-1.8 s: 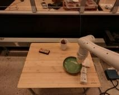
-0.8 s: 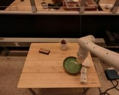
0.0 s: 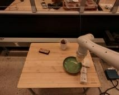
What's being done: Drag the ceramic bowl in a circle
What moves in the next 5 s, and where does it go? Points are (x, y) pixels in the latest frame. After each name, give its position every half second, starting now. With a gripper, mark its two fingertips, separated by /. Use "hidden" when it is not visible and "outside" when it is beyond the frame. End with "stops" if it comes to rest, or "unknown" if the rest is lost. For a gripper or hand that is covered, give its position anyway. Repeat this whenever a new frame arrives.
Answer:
green ceramic bowl: (73, 65) (73, 65) (73, 65) (73, 65) (73, 65) (73, 65) (73, 65) (73, 65) (73, 65) (72, 65) (70, 64)
robot's right gripper: (79, 62)/(78, 62) (70, 58)/(65, 57) (67, 58)/(62, 56) (67, 58)/(62, 57) (65, 64)/(60, 63) (63, 64)/(58, 64) (64, 62)/(59, 61) (65, 62)/(60, 62) (65, 62)/(60, 62) (66, 63)/(61, 63) (65, 64)/(61, 64)

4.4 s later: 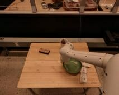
green ceramic bowl: (73, 65) (71, 64) (69, 64) (64, 64) (53, 65) (60, 70) (71, 69) (70, 59) (66, 65) (63, 70) (67, 68)
white labeled bottle: (84, 75) (84, 75) (84, 75) (84, 75) (84, 75) (84, 75) (86, 76) (90, 76) stops
robot's right gripper: (66, 63)/(61, 63) (66, 64)/(61, 64) (61, 63)/(60, 63) (56, 61)/(55, 61) (43, 64)/(43, 64) (51, 73)/(50, 73) (64, 71)/(64, 71) (61, 58)/(60, 58) (50, 60)/(49, 60) (51, 70)/(50, 71) (63, 74)/(62, 74)

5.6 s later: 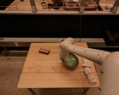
green ceramic bowl: (70, 60) (60, 61) (60, 68) (68, 71) (73, 65) (63, 60) (56, 66) (64, 73) (71, 69) (65, 62) (55, 63)
robot's right gripper: (62, 59)/(61, 59) (51, 59)/(50, 59) (49, 69)/(48, 69) (61, 76)/(61, 76) (64, 66)/(63, 66) (55, 60)/(54, 60) (47, 67)/(46, 67) (53, 77)/(53, 78) (64, 70)/(63, 70) (57, 61)/(57, 61) (45, 63)/(44, 63)

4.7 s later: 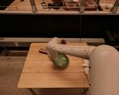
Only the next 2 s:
green ceramic bowl: (61, 60) (55, 66) (64, 71) (67, 65) (69, 61)
robot's right gripper: (51, 60)/(51, 60) (44, 67)/(44, 68) (58, 75)/(57, 75) (64, 67)/(63, 68) (59, 60)/(58, 60)

